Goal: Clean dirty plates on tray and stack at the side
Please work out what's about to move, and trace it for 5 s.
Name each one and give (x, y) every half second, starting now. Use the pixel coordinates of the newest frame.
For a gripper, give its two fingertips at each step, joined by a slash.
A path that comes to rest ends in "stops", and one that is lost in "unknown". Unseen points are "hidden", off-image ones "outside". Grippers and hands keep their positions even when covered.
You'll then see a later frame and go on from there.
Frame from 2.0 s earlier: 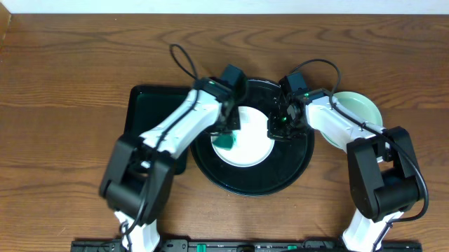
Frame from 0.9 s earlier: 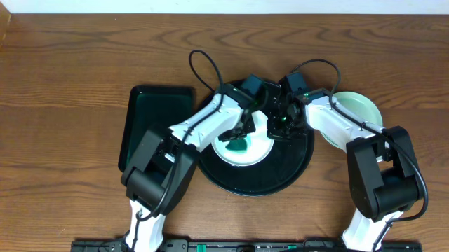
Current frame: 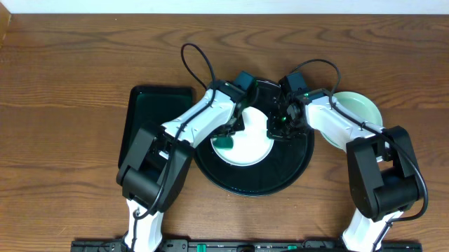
green sponge: (224, 139) (202, 129) (180, 118) (159, 108) (153, 109) (148, 110) (147, 111) (147, 111) (147, 112) (146, 113) (150, 123)
white plate: (242, 137) (242, 136) (242, 136) (242, 136) (253, 122) (264, 108) (268, 109) (286, 113) (355, 110) (350, 118) (349, 120)
robot's left gripper: (220, 132)/(222, 131) (252, 134)/(253, 134) (216, 122)/(217, 122) (156, 95)/(158, 94) (141, 99)/(143, 98) (142, 99)/(143, 98) (142, 99)/(143, 98) (142, 100)/(143, 99) (142, 100)/(143, 99) (142, 102)/(143, 101) (142, 108)/(144, 108)
robot's right gripper: (271, 136)/(271, 136) (271, 136)/(271, 136) (271, 136)/(271, 136) (272, 137)/(272, 137) (293, 107)/(293, 107) (288, 99)/(288, 99) (276, 110)/(276, 110) (327, 106)/(327, 106) (387, 127)/(387, 127) (373, 121)/(390, 135) (328, 99)/(358, 109)

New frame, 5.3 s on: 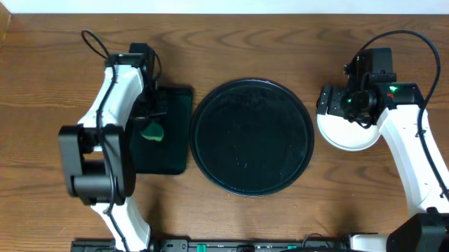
robot's left gripper: (153, 121)/(154, 121) (141, 129)/(166, 124) (120, 108)/(150, 100) (119, 108)/(150, 100) (119, 108)/(150, 100) (119, 108)/(150, 100) (119, 108)/(150, 100) (119, 108)/(150, 100) (119, 108)/(150, 100) (119, 108)/(150, 100) (101, 117)/(136, 109)
robot's right gripper: (319, 103)/(350, 110) (315, 109)/(349, 111) (326, 98)/(364, 96) (349, 115)/(398, 108) (346, 93)/(396, 81) (322, 133)/(363, 119) (314, 150)/(352, 137) stops

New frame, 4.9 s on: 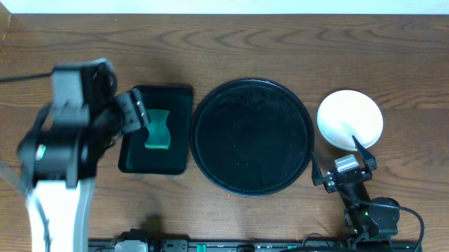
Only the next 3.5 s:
robot's left gripper: (107, 111)/(140, 103) (98, 137)/(132, 129) (105, 134)/(138, 130) (116, 142)/(147, 139) (121, 145)/(150, 142) stops

